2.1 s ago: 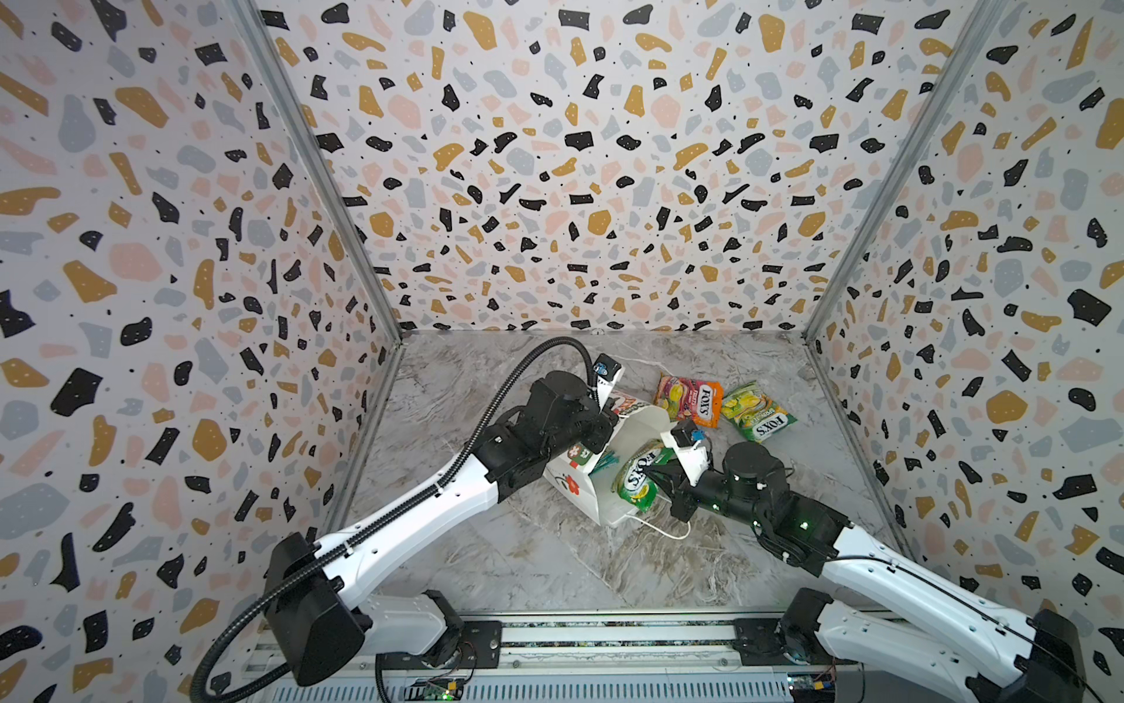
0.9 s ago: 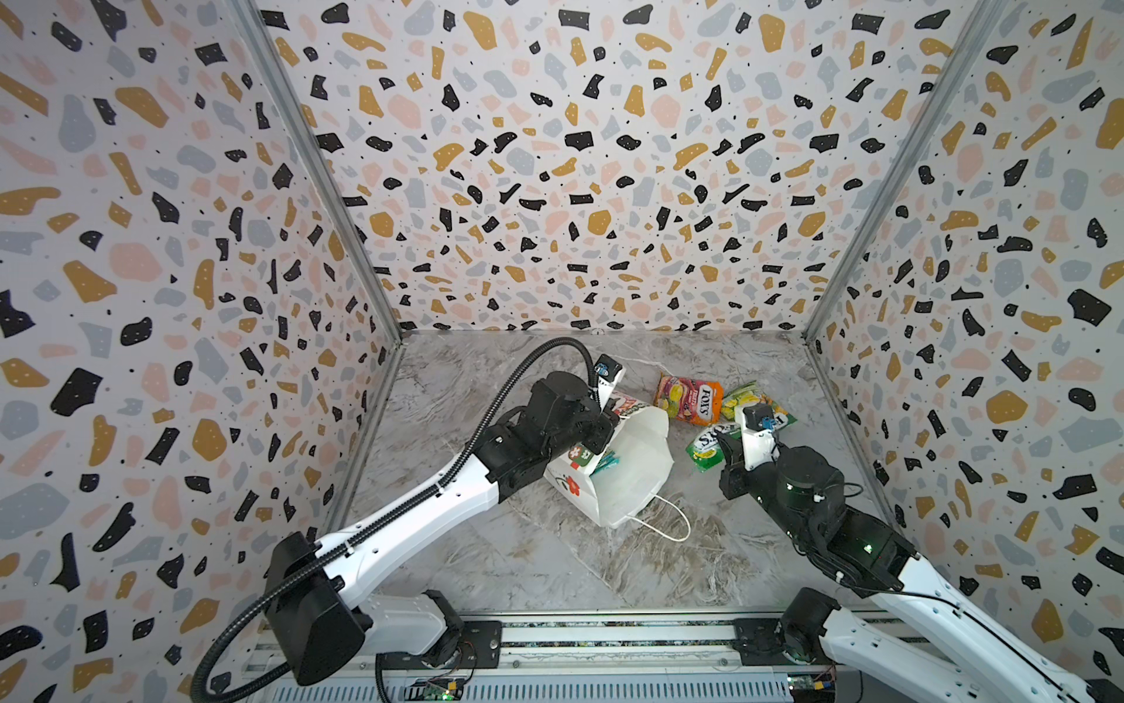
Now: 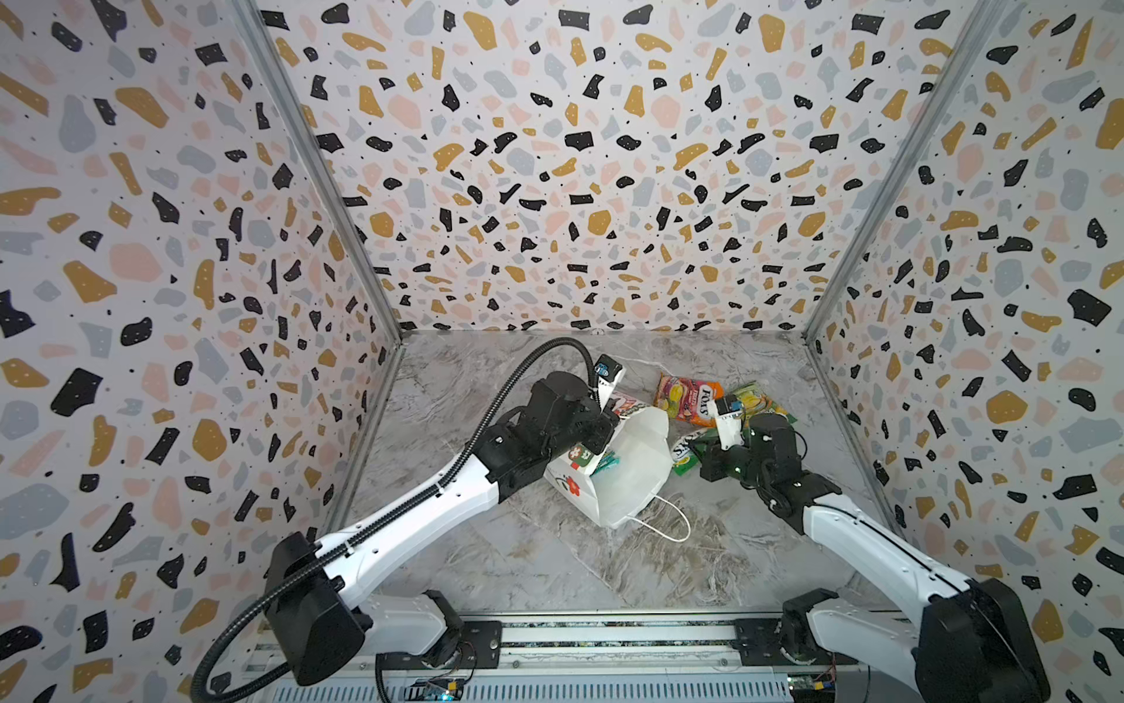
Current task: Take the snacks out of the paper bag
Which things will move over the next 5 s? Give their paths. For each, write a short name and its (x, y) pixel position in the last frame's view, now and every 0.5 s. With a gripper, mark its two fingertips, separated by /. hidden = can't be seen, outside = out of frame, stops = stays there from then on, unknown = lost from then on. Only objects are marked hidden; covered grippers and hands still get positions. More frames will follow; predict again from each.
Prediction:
robot's right gripper: (689, 441)/(689, 441) (670, 440)/(670, 440) (689, 448)/(689, 448) (692, 450)/(700, 448) (698, 445)/(716, 442) (691, 434)/(706, 429) (642, 477)/(651, 465) (615, 479)/(624, 470) (596, 459)/(607, 457) (585, 446)/(596, 448) (581, 439)/(594, 443)

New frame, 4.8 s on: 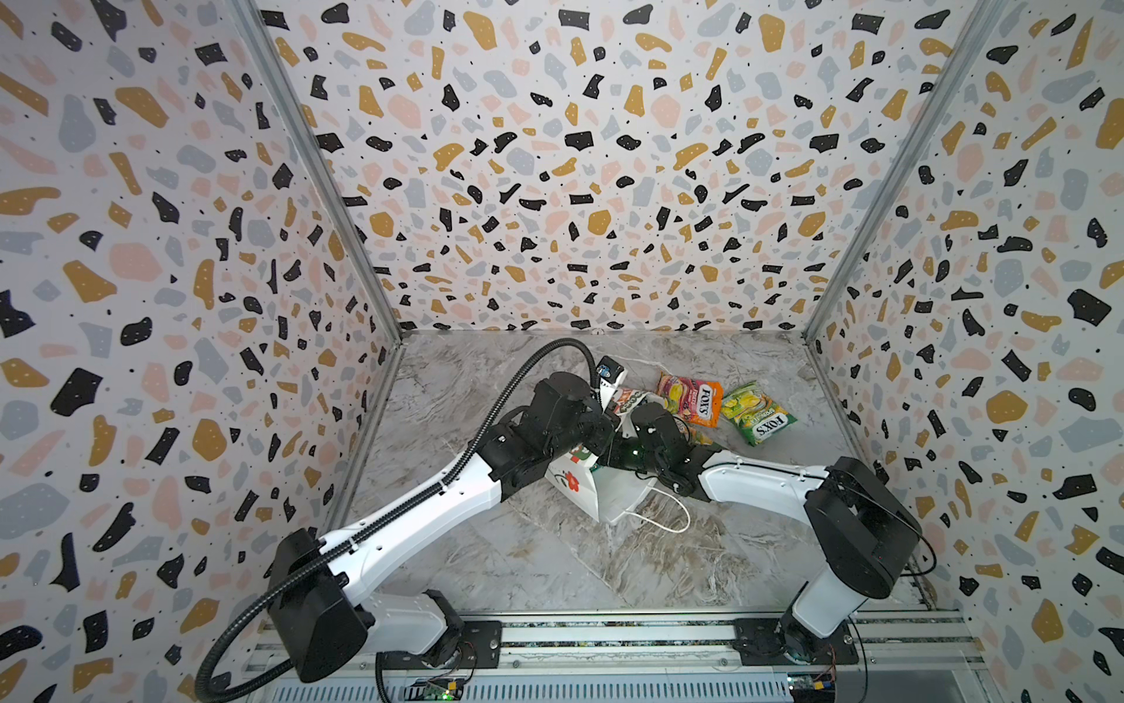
teal candy packet: hidden hidden hidden (592, 457) (597, 459) (613, 461) (647, 455) (700, 438) (736, 440) (740, 465) (741, 475)
robot's right gripper: (583, 442)/(595, 445) (577, 436)/(587, 439) (582, 443)/(582, 443) (590, 445)/(590, 445) (604, 446)/(604, 446) (619, 448)/(619, 448) (653, 444)/(653, 444) (708, 421)/(709, 421) (752, 431)/(752, 431) (747, 446)/(748, 446) (754, 467)/(754, 467)

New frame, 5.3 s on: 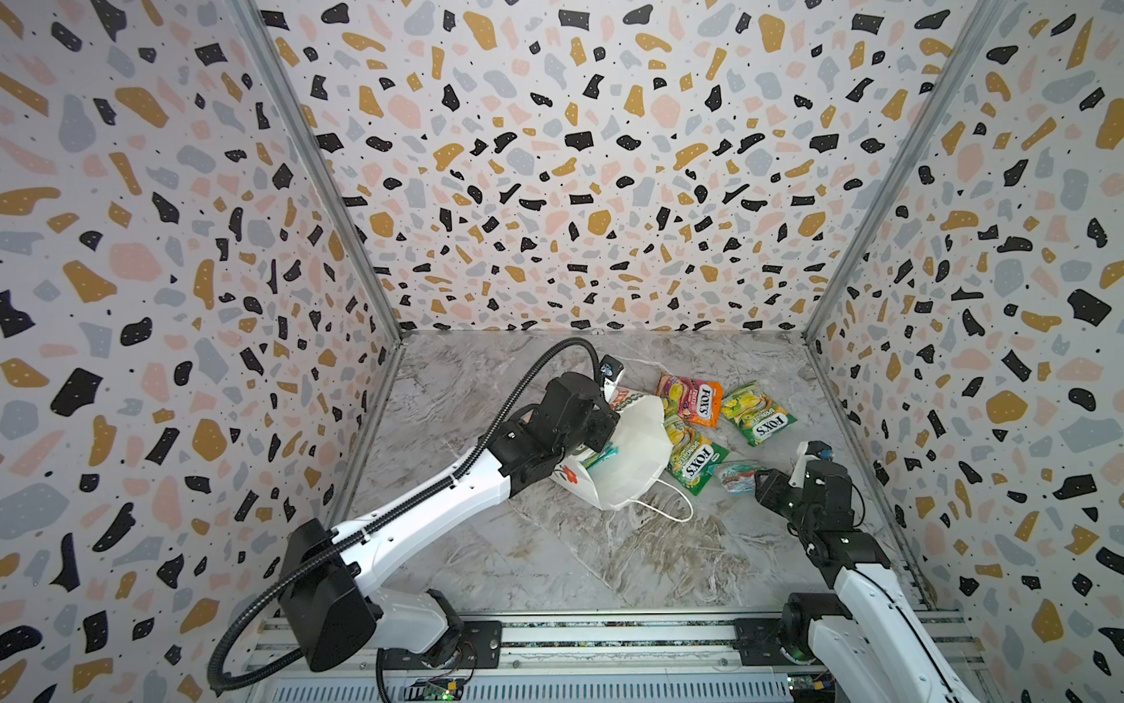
robot's right gripper: (756, 470)/(771, 479) (781, 467)/(803, 483) (748, 450)/(766, 456) (661, 468)/(673, 463) (616, 473)/(628, 468) (605, 463)/(618, 460) (602, 450)/(617, 449) (596, 443)/(611, 443) (591, 444)/(603, 445) (599, 446)/(599, 446) (604, 443)/(604, 443)

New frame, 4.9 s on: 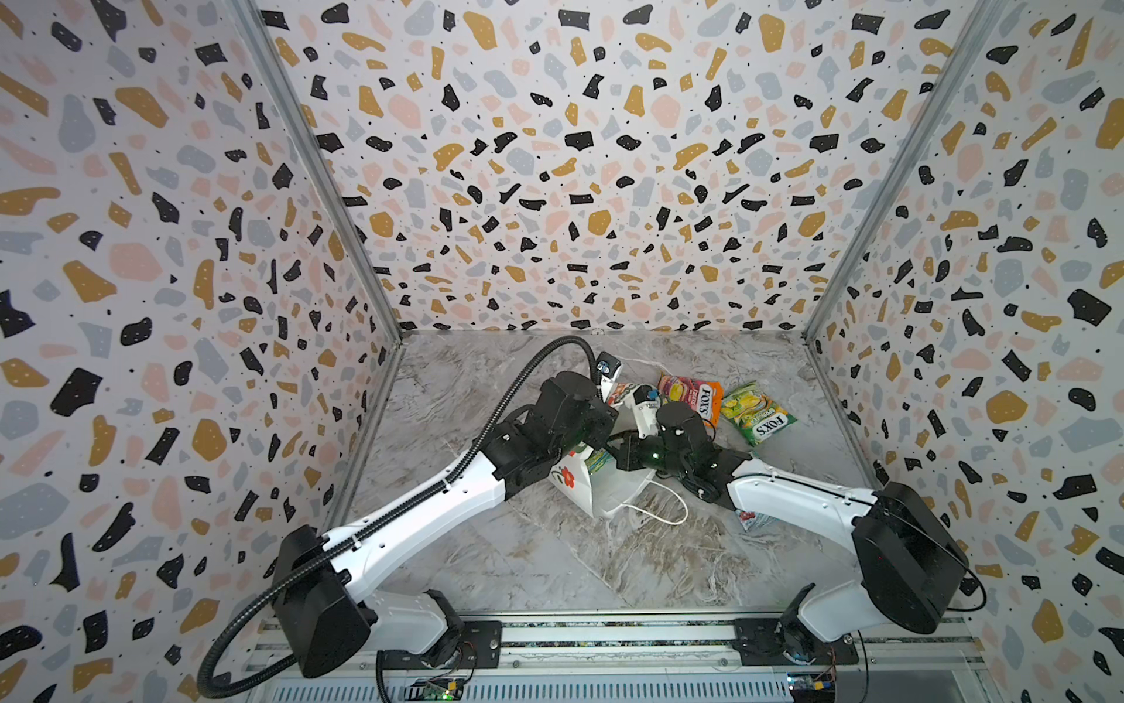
white paper bag: (601, 450) (603, 447) (603, 443) (596, 440) (579, 442) (569, 444) stops
green and yellow candy packet: (590, 459) (600, 461) (618, 458) (650, 445) (692, 428) (685, 452) (660, 490) (645, 497) (641, 506) stops
teal candy packet: hidden hidden hidden (586, 443) (571, 440) (564, 440) stops
robot's left gripper: (605, 398)/(606, 399) (601, 396)/(602, 397) (599, 395)/(600, 395) (597, 394)/(598, 394) (596, 394)/(598, 394) (583, 389)/(584, 389) (570, 381)/(571, 382) stops
robot's right gripper: (602, 440)/(602, 440) (615, 444)/(615, 444) (629, 442)/(629, 442) (655, 415)/(655, 415) (718, 398)/(718, 398) (706, 445)/(706, 445) (663, 470)/(663, 470) (646, 477)/(646, 477) (660, 487)/(660, 487) (668, 492)/(675, 491) (672, 486)/(689, 483)

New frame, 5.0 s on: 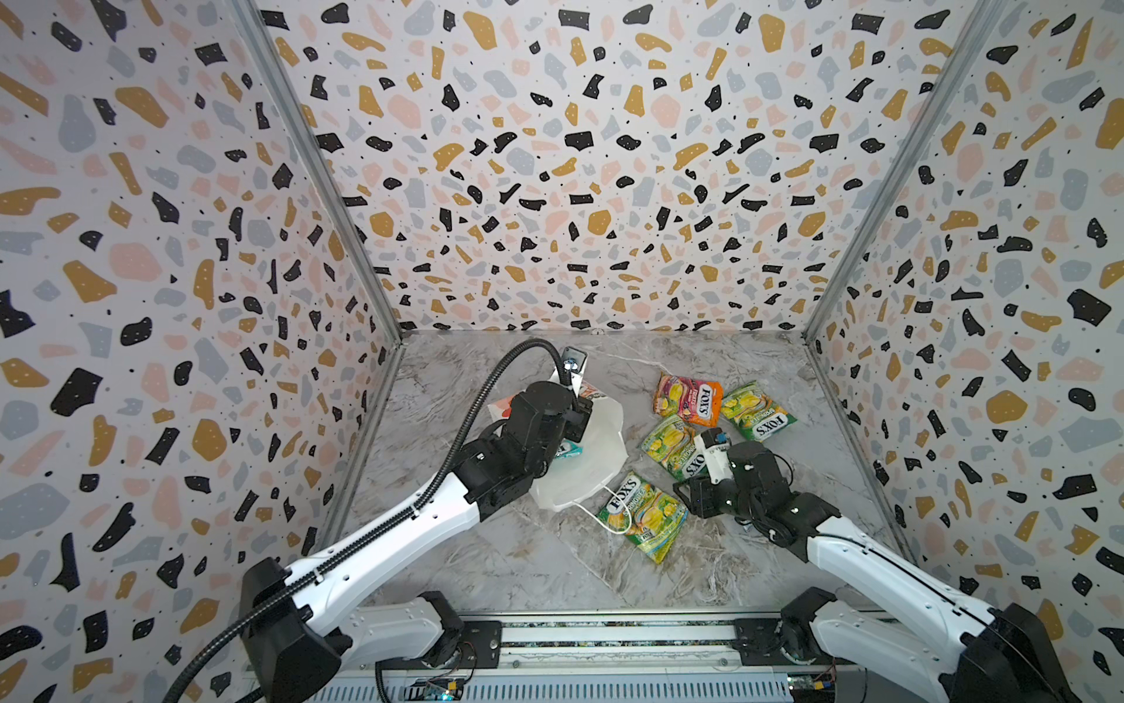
white paper bag: (562, 446) (562, 448) (562, 448) (559, 445) (555, 438) (551, 435) (547, 428) (548, 427) (554, 427) (558, 425) (565, 418)
teal candy packet: (559, 441) (559, 443) (559, 443) (558, 442) (555, 438) hidden hidden hidden hidden hidden (581, 404)
robot's left gripper: (573, 382)/(574, 383) (578, 384)/(579, 385) (578, 384)/(579, 385) (577, 384)/(578, 385) (580, 386)/(581, 386) (582, 383)/(583, 383) (582, 384)/(583, 385) (567, 379)/(569, 379) (549, 373)/(550, 373) stops
robot's right gripper: (671, 485)/(687, 482) (612, 491)/(625, 480) (565, 490)/(579, 480) (570, 470)/(586, 464) (570, 453)/(587, 449) (554, 443)/(572, 446) (547, 441)/(563, 447) (556, 443)/(557, 443) (562, 435)/(562, 435) (570, 422)/(570, 422) (585, 393)/(585, 393)

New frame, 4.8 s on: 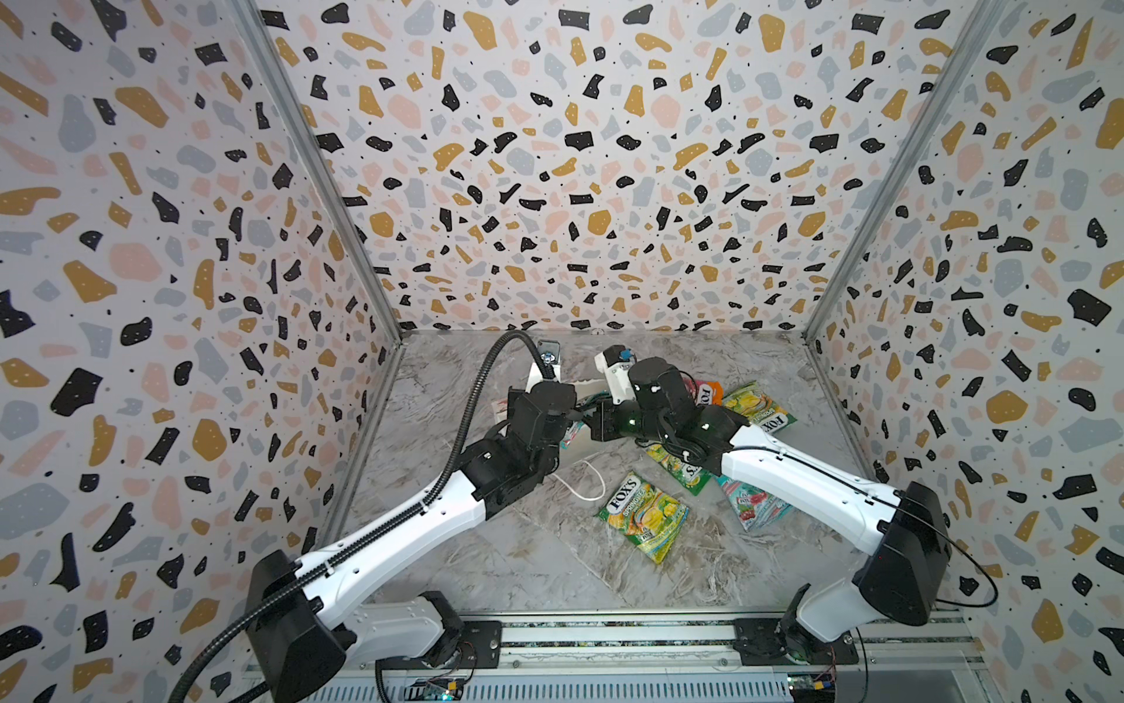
white paper bag: (560, 424) (571, 411) (578, 390) (575, 394) (567, 394) (551, 385) (525, 408) (522, 412) (520, 415) (528, 416) (557, 421)
teal candy packet: (565, 424) (599, 381) (658, 344) (654, 332) (688, 302) (674, 343) (641, 360) (625, 378) (615, 389) stops
robot's left gripper: (544, 371)/(545, 371) (542, 371)/(544, 371) (541, 370)/(543, 371) (539, 370)/(540, 370) (528, 368)/(529, 368) (525, 369)/(527, 369) (523, 369)/(524, 369) (524, 371)/(525, 371) (521, 371)/(523, 371) (522, 371)/(523, 371) (532, 363)/(533, 363)
robot's right gripper: (577, 411)/(577, 411) (606, 372)/(606, 372) (668, 338)/(668, 338) (662, 321)/(662, 321) (702, 290)/(702, 290) (680, 327)/(680, 327) (644, 346)/(644, 346) (633, 387)/(633, 387) (631, 388)/(642, 393) (624, 367)/(638, 368) (639, 365)/(655, 365)

